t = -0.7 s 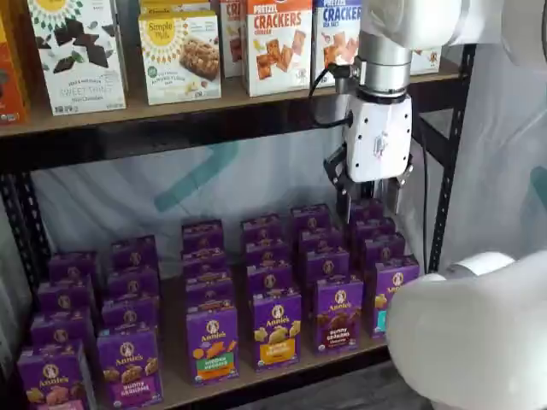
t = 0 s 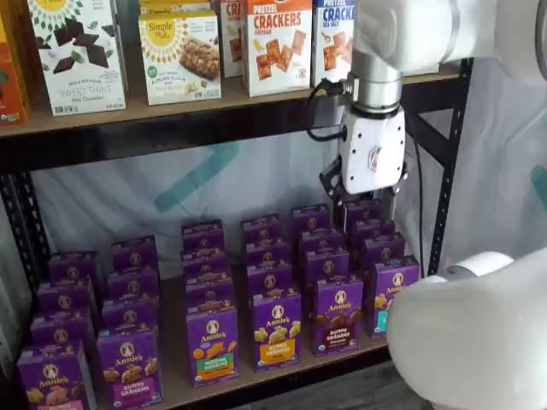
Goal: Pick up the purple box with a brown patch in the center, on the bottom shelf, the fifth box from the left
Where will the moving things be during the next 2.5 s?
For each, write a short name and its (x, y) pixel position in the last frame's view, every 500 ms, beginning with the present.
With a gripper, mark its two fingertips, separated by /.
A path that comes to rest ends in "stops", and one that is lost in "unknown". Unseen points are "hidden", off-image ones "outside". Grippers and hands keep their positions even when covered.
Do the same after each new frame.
white robot gripper with black fingers: (344, 232)/(391, 223) (336, 257)/(380, 249) (331, 282)/(372, 274) (326, 305)/(365, 297) (323, 319)/(360, 311) (321, 324)/(357, 316)

